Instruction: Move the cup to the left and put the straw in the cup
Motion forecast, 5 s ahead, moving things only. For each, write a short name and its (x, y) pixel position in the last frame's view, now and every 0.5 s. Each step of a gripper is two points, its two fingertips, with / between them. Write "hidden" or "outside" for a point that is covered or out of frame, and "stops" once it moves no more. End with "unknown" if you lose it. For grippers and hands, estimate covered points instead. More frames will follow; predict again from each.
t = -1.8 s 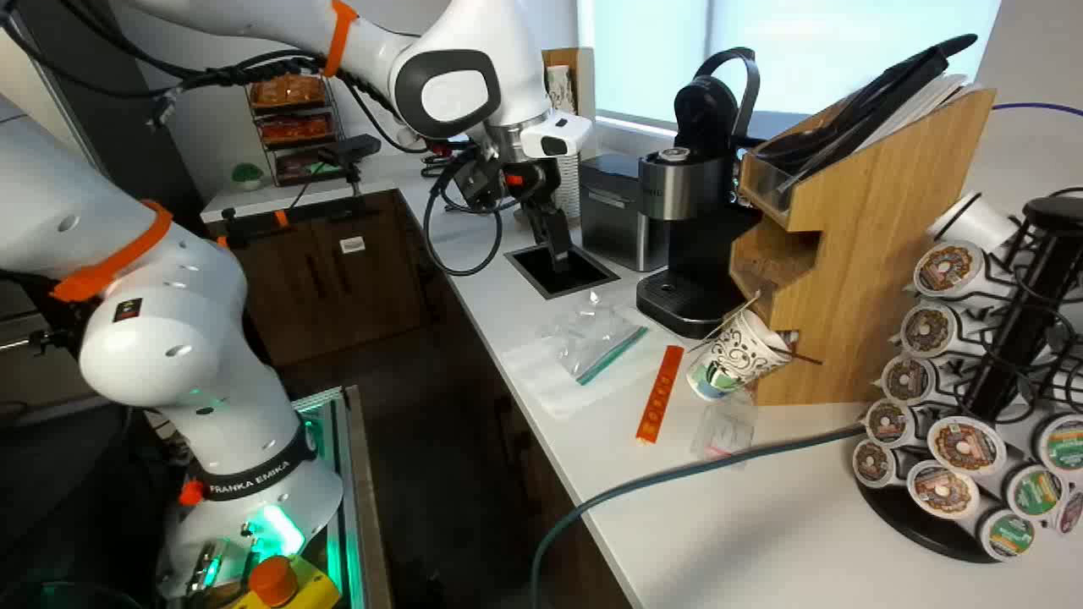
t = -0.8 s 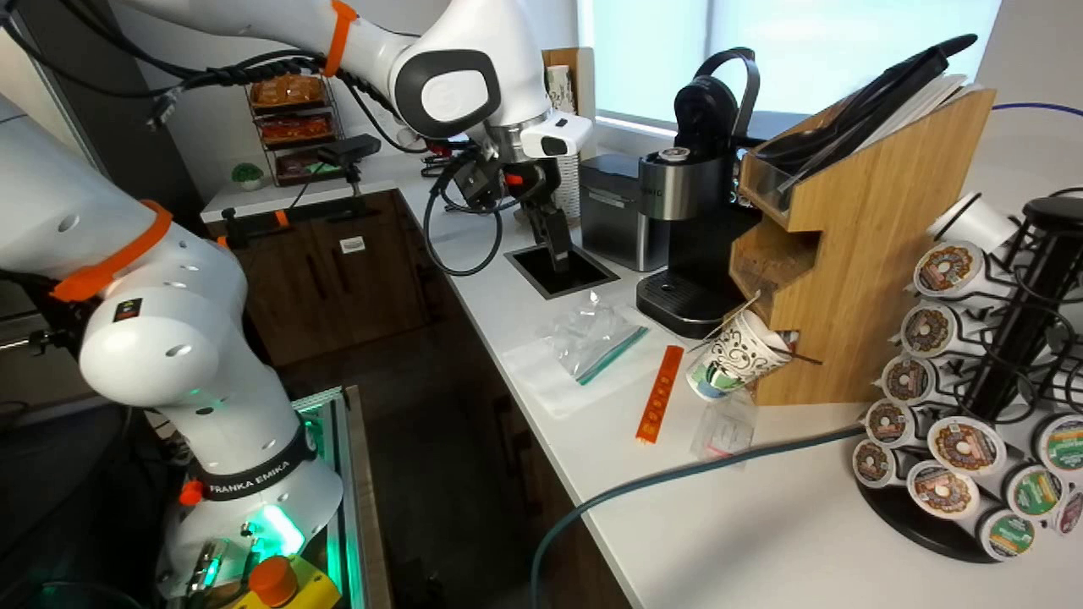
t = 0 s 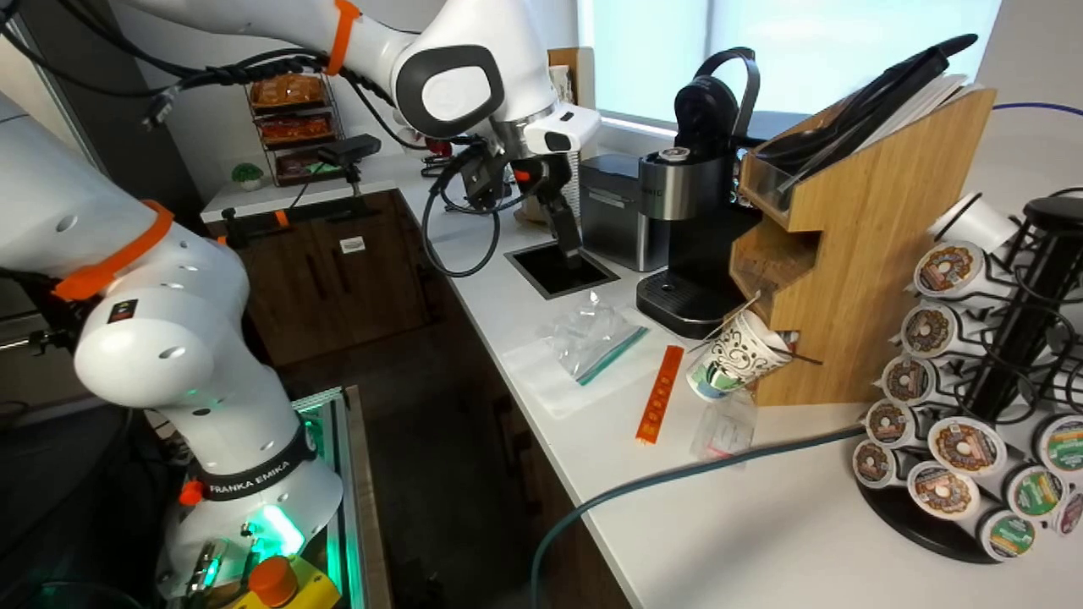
gripper: (575, 267)/(559, 240) (632, 281)/(631, 240) (637, 282)/(646, 236) (654, 323)/(691, 268) (664, 344)/(711, 291) (663, 379)/(732, 333) (671, 373)/(731, 327) (698, 379)/(753, 334) (700, 378)/(755, 332) (708, 366)/(758, 315) (724, 379)/(773, 327)

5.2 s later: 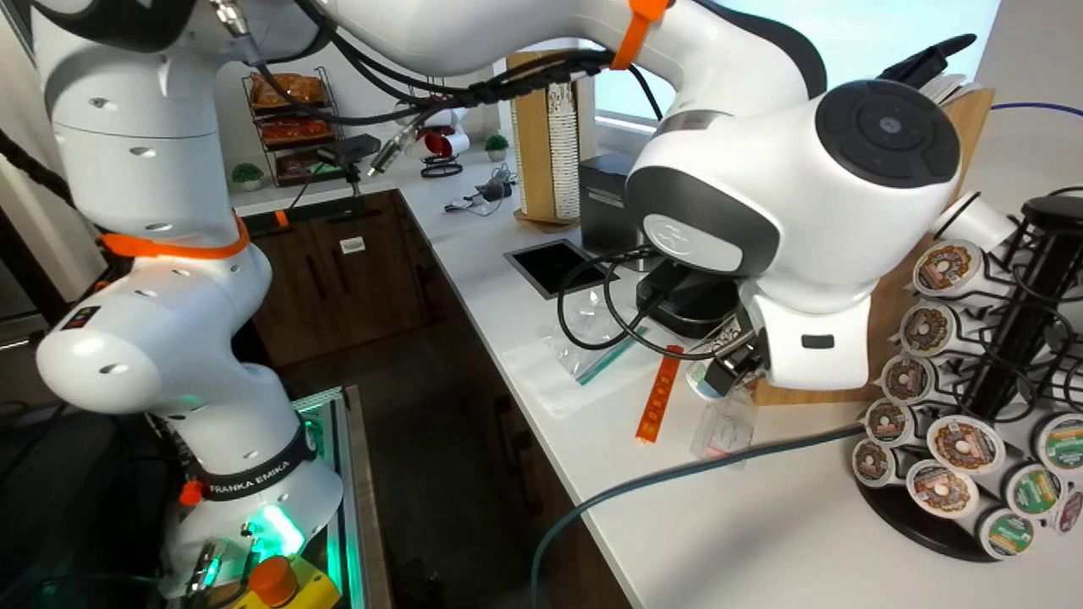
patterned paper cup: (738, 355) (738, 355) (738, 355) (731, 352) (719, 347) (668, 335) (642, 328) (632, 316) (612, 286) (593, 255) (543, 240)
thin white straw: (723, 323) (723, 323) (723, 323) (723, 344) (724, 364) (727, 381) stops
gripper: (726, 385)/(775, 336) (732, 387)/(776, 343) (735, 387)/(769, 355) (729, 364)/(737, 356) (719, 362)/(721, 359) (660, 346)/(662, 343) (636, 314)/(638, 311) (624, 340)/(625, 338) (622, 332)/(622, 329) (599, 250)/(599, 249) (540, 223)/(540, 222)

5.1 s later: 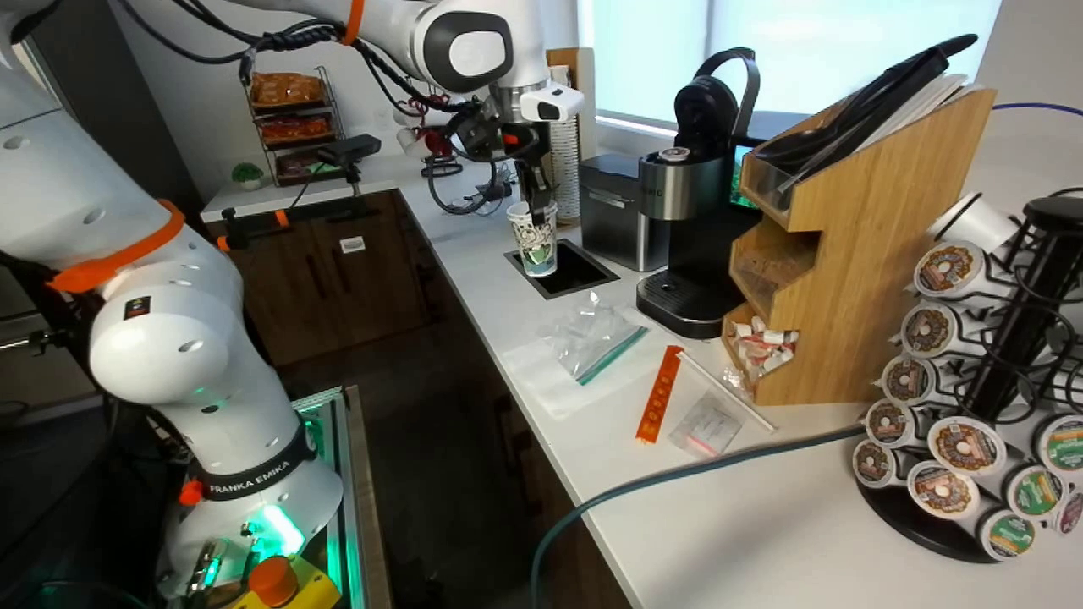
patterned paper cup: (535, 239) (551, 262) (561, 271) (570, 278) (579, 284) stops
gripper: (539, 226)/(539, 225) (559, 254)/(558, 253) (569, 269)/(568, 268) (584, 269)/(583, 267) (590, 277)/(584, 269) (594, 273)/(578, 251) (619, 278)/(609, 247) (631, 373)/(638, 325) (679, 371)/(688, 322) (684, 386)/(696, 338) (682, 394)/(702, 349)

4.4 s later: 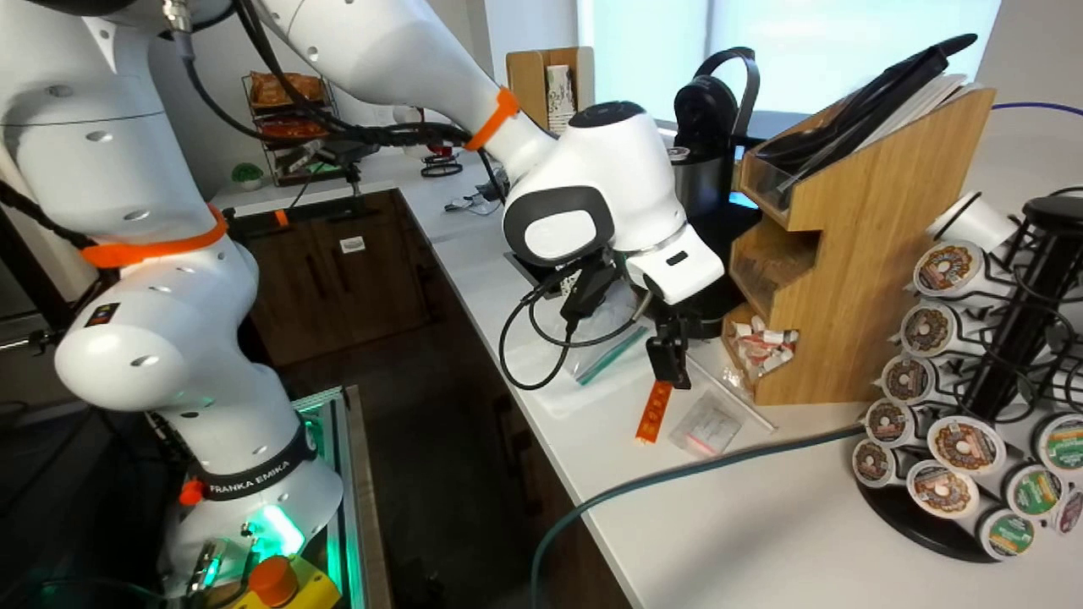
thin white straw: (728, 389) (728, 389) (728, 389) (727, 389) (725, 390) (723, 391) (728, 390) (724, 374) (716, 348) (691, 324) (661, 302)
gripper: (683, 387)/(695, 339) (678, 394)/(697, 349) (708, 388)/(729, 345) (710, 382)/(732, 344) (705, 379)/(725, 347) (696, 380)/(711, 360) (704, 378)/(708, 373) (703, 370)/(703, 370) (686, 330)/(686, 329) (651, 347)/(651, 347) (617, 307)/(617, 307)

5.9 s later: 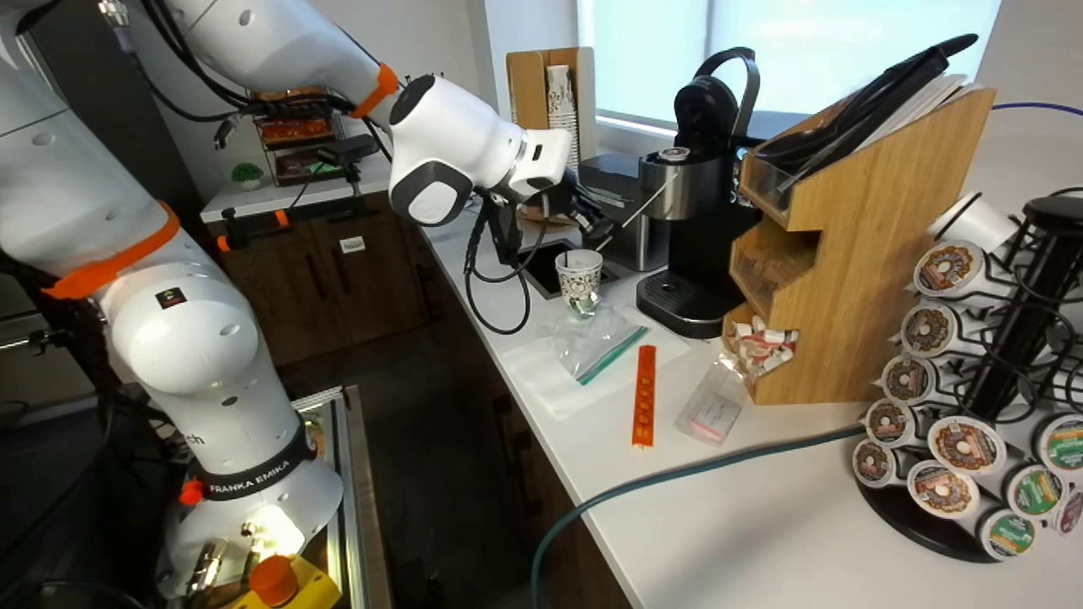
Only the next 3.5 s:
thin white straw: (630, 220) (625, 217) (614, 214) (597, 212) (595, 219) (598, 243) (602, 277) (602, 277)
gripper: (616, 232)/(616, 231) (611, 232)/(611, 232) (596, 240)/(596, 240) (575, 239)/(575, 239) (580, 248)/(580, 248) (587, 255)/(575, 255) (590, 245)/(563, 244) (594, 242)/(568, 238)

